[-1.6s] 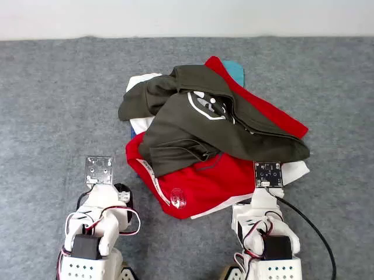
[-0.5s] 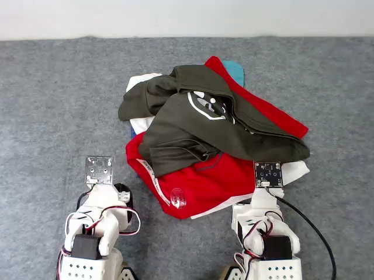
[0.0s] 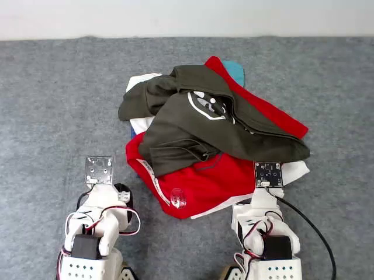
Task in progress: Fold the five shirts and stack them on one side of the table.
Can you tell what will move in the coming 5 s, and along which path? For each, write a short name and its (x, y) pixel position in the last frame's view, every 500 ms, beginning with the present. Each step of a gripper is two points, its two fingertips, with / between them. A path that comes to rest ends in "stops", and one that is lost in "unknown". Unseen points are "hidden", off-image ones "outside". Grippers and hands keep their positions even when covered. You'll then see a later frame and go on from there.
dark olive shirt: (207, 121) (207, 121) (207, 121) (207, 121) (207, 121) (207, 121) (207, 121) (207, 118) (206, 116) (117, 114) (47, 142)
red shirt: (213, 147) (213, 147) (213, 147) (213, 147) (213, 147) (213, 147) (213, 146) (212, 142) (212, 138) (120, 134) (52, 169)
white shirt: (207, 149) (207, 149) (207, 149) (207, 149) (207, 149) (207, 149) (207, 148) (206, 147) (205, 145) (104, 151) hidden
teal shirt: (190, 112) (190, 112) (190, 112) (190, 112) (190, 112) (190, 112) (190, 112) (190, 112) (190, 112) (178, 117) (172, 120)
left gripper: (113, 192)/(118, 190) (114, 192)/(119, 190) (115, 192)/(119, 190) (122, 168)/(127, 168) (121, 146)/(134, 150) (138, 141)/(157, 151) (160, 138)/(179, 151) (165, 134)/(177, 142) (169, 129)/(174, 132) (55, 108)/(59, 108) outside

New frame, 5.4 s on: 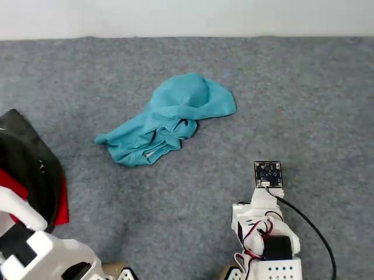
red shirt: (20, 209) (20, 211) (20, 229) stops
left gripper: outside outside outside outside (12, 217)/(20, 215) (77, 183)/(86, 186) (79, 157)/(89, 160) (30, 161)/(40, 161) (16, 168)/(26, 168) stops
right gripper: (250, 205)/(245, 204) (250, 205)/(245, 204) (250, 205)/(245, 204) (250, 205)/(245, 204) (250, 205)/(245, 204) (252, 189)/(247, 188) (252, 178)/(246, 177) (220, 161)/(214, 165) (165, 147)/(157, 158) (139, 149)/(130, 162) (133, 160)/(130, 164)

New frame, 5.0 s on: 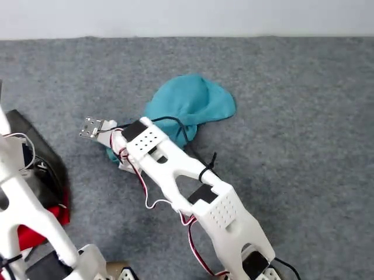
teal shirt: (173, 122) (175, 125) (190, 134) (205, 141) (212, 145) (214, 149) stops
right gripper: (133, 160)/(130, 164) (151, 155)/(148, 159) (205, 168)/(202, 172) (249, 172)/(245, 176) (261, 166)/(254, 172) (257, 166)/(245, 176) (245, 177)/(233, 189) (228, 188)/(217, 203) (219, 195)/(208, 211) (217, 200)/(208, 213) (215, 208)/(210, 214)

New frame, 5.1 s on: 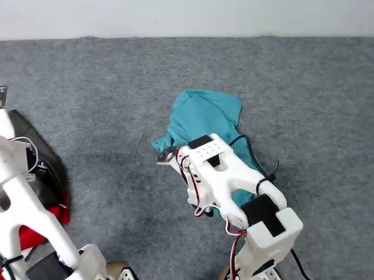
teal shirt: (214, 150) (215, 150) (225, 149) (230, 160) (229, 168) (229, 168) (229, 163) (225, 164) (211, 179) (196, 188) (194, 192)
left gripper: (19, 171)/(28, 171) (24, 170)/(33, 171) (53, 163)/(63, 166) (88, 157)/(98, 161) (137, 138)/(150, 146) (174, 125)/(189, 136) (179, 122)/(188, 128) (175, 130)/(180, 133) (146, 169)/(151, 172) (129, 165)/(145, 172) (140, 146)/(159, 157)
right gripper: (214, 210)/(210, 214) (262, 195)/(258, 199) (328, 188)/(323, 189) (327, 199)/(322, 200) (304, 216)/(299, 218) (304, 217)/(300, 219) (305, 211)/(301, 213) (304, 202)/(300, 204) (297, 183)/(292, 186) (297, 182)/(292, 184) (297, 189)/(292, 192)

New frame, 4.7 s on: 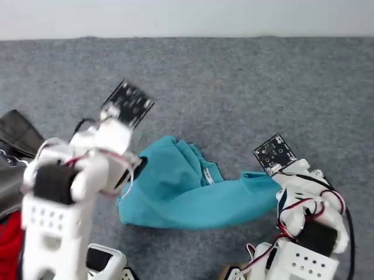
teal shirt: (194, 190) (193, 194) (193, 196) (194, 196) (194, 195) (192, 182) (190, 170) (192, 151) (193, 129) (193, 119) (200, 114)
left gripper: (124, 149)/(145, 160) (154, 143)/(172, 155) (176, 142)/(191, 153) (181, 151)/(191, 158) (184, 155)/(189, 159) (167, 131)/(172, 134) (151, 107)/(155, 109) (122, 92)/(127, 94) (85, 59)/(92, 61) (70, 57)/(77, 60) (49, 59)/(57, 62)
right gripper: (298, 184)/(293, 187) (295, 193)/(291, 196) (293, 200)/(289, 202) (293, 200)/(289, 203) (295, 199)/(291, 201) (310, 186)/(305, 188) (324, 174)/(319, 175) (345, 129)/(339, 136) (368, 84)/(361, 93) (372, 44)/(366, 52) outside

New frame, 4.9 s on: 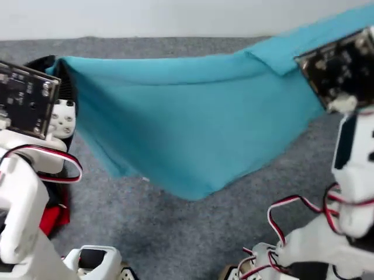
teal shirt: (198, 111) (216, 131) (208, 153) (202, 167) (203, 146) (198, 123) (198, 125) (201, 143) (205, 160) (205, 166) (205, 169)
left gripper: (54, 57)/(61, 61) (19, 71)/(29, 72) (64, 96)/(72, 98) (103, 111)/(109, 113) (114, 85)/(119, 87) (113, 50)/(118, 52) (106, 63)/(112, 65) (107, 100)/(113, 102) (108, 136)/(114, 139) (110, 153)/(116, 155) (113, 164)/(118, 167)
right gripper: outside outside outside (337, 71)/(331, 74) (313, 31)/(308, 35) (297, 9)/(292, 16) (296, 17)/(290, 22) (293, 62)/(288, 66) (289, 107)/(285, 110) (290, 130)/(285, 134) (291, 149)/(286, 152)

